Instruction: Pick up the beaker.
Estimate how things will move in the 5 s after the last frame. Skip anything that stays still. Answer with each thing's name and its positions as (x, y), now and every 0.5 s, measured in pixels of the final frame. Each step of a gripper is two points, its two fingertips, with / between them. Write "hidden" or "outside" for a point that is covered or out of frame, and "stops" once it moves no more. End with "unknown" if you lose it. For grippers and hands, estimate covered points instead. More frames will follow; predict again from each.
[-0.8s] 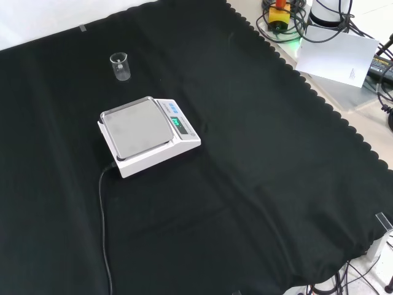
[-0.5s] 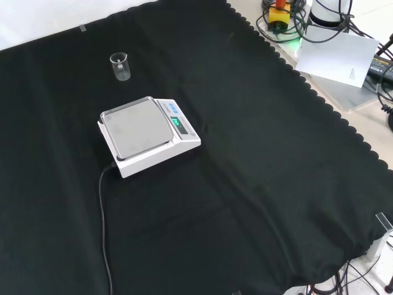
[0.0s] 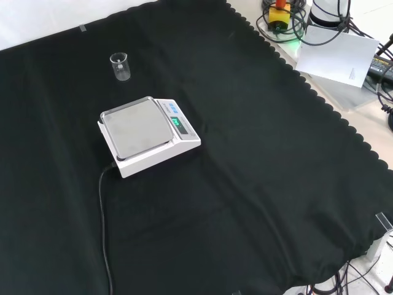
gripper: outside outside outside (115, 10)/(143, 11) (107, 32)/(134, 33) (102, 48)/(126, 48) (102, 57)/(126, 57) (98, 61)/(130, 62) (94, 64)/(133, 66) (97, 68)/(133, 69) (97, 71)/(131, 71)

